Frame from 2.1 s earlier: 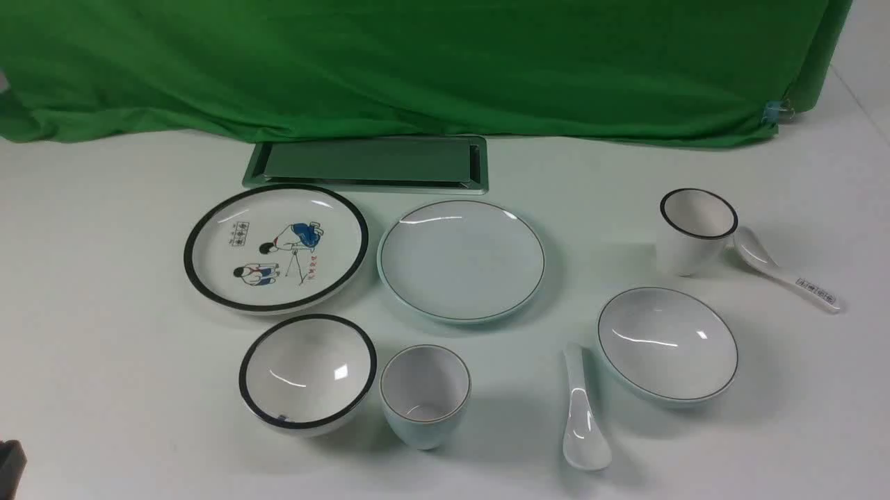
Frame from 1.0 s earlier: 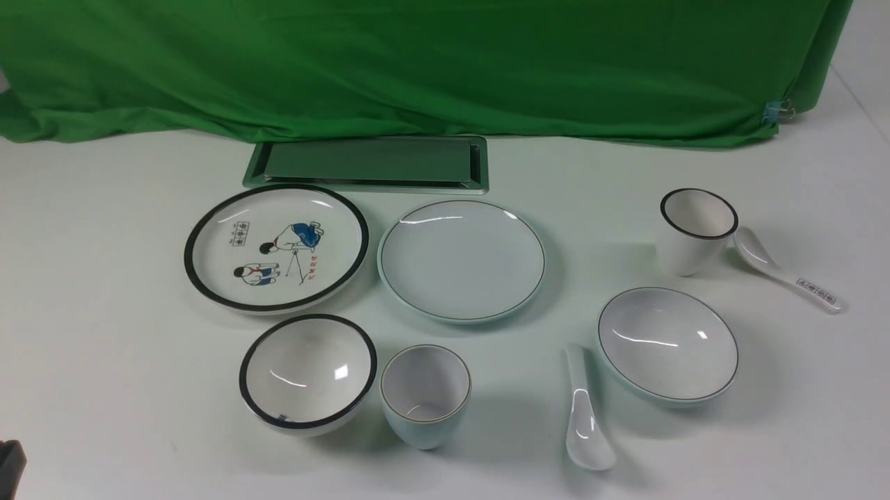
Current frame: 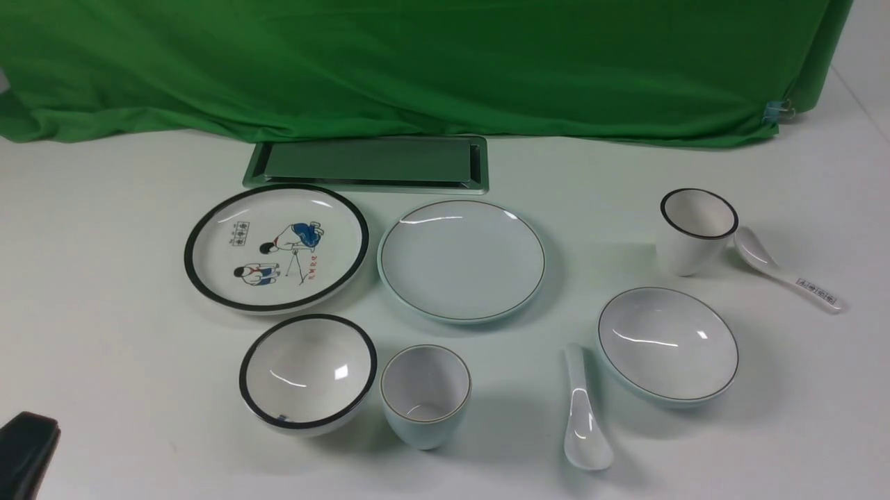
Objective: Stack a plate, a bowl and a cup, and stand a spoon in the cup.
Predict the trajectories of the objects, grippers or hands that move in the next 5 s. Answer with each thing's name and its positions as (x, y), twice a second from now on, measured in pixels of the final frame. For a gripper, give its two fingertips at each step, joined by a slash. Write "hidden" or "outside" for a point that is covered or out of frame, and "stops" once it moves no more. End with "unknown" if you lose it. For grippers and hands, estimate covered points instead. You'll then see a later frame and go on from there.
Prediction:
pale blue bowl: (667, 347) (667, 347) (667, 347) (667, 347) (665, 346) (614, 311) (495, 232) (461, 228) (460, 236) stops
robot's left gripper: (40, 428)/(40, 427) outside (12, 310)/(13, 310) (235, 269)/(236, 269) (254, 269)/(255, 270) (253, 273)/(253, 274) (253, 266)/(254, 267) (253, 264)/(254, 265) (255, 261)/(256, 261) (253, 258)/(261, 263) (254, 258)/(263, 264)
robot's right gripper: outside outside outside (761, 310)/(771, 306) (691, 330)/(736, 315) (706, 285)/(713, 283) (540, 185)/(546, 183) (500, 213)/(508, 211) (536, 205)/(569, 191) (525, 293)/(556, 265) (427, 361)/(455, 326)

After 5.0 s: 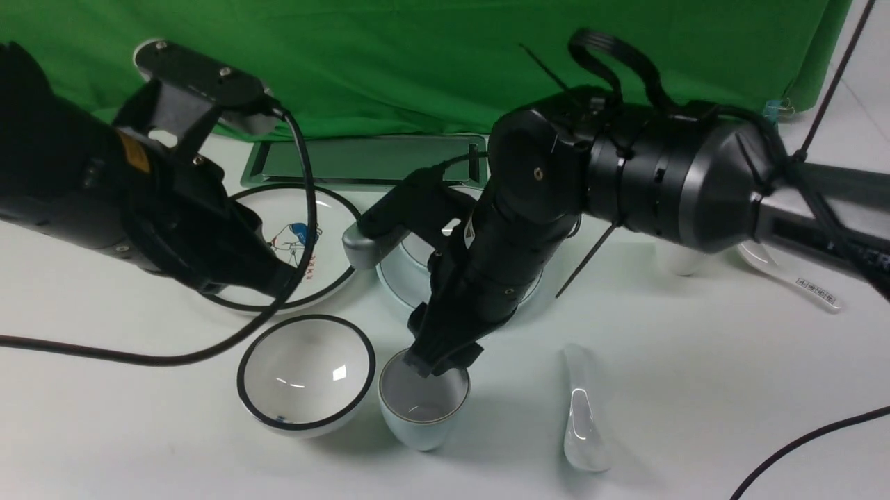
pale blue cup: (426, 396) (440, 269) (455, 201) (469, 222) stops
plain pale ceramic spoon: (585, 411) (585, 411) (585, 411) (585, 411) (585, 411) (585, 411) (585, 411) (592, 413) (563, 263) (506, 156) (461, 153)
robot's left gripper: (254, 258)/(263, 264) (253, 258)/(264, 264) (253, 257)/(264, 264) (252, 258)/(264, 264) (250, 263)/(262, 271) (243, 262)/(256, 271) (249, 265)/(264, 273) (261, 269)/(277, 278) (226, 249)/(244, 259) (114, 330)/(135, 344) (88, 388)/(111, 403)
robot's right gripper: (427, 361)/(455, 326) (441, 338)/(446, 332) (495, 146)/(500, 142) (490, 204)/(495, 201) (486, 190)/(525, 167) (588, 244)/(632, 213) (584, 378)/(634, 362) (545, 380)/(591, 370) (550, 277)/(565, 272) (473, 18)/(491, 14) (448, 114)/(464, 110)

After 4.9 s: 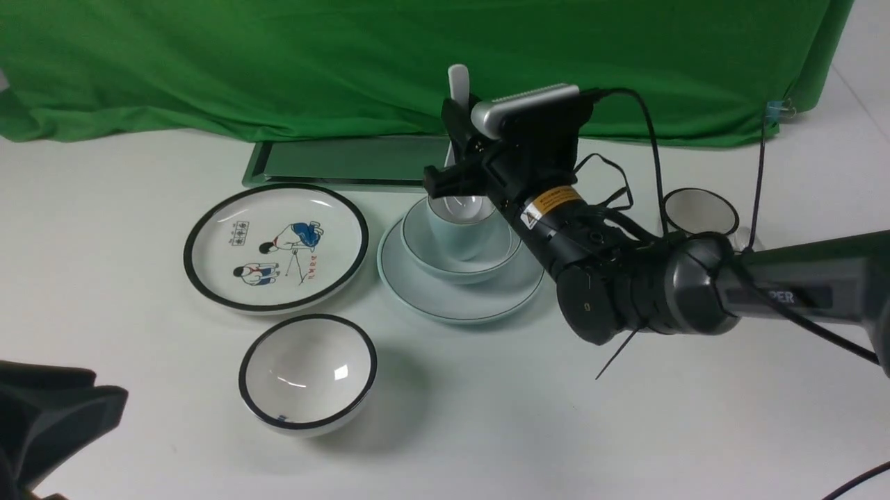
plain pale ceramic spoon: (460, 147) (462, 175) (453, 185) stops
robot's left gripper: (89, 390)/(112, 405) (81, 382)/(105, 399) (81, 376)/(108, 394) (81, 374)/(109, 393) (80, 374)/(109, 393) (80, 373)/(109, 393) (79, 373)/(110, 394) (79, 373)/(110, 394) (79, 373)/(110, 394) (80, 365)/(112, 386) outside
robot's right gripper: (450, 108)/(465, 104) (448, 128)/(476, 120) (505, 28)/(507, 26) (758, 51)/(759, 50) outside outside outside outside outside stops

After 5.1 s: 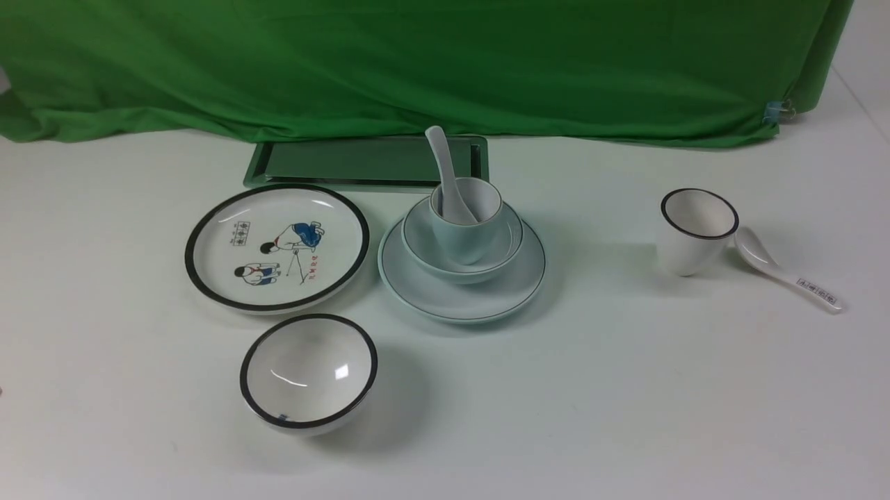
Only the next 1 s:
robot's left gripper: outside (20, 455)/(20, 455) (19, 455)/(20, 455)

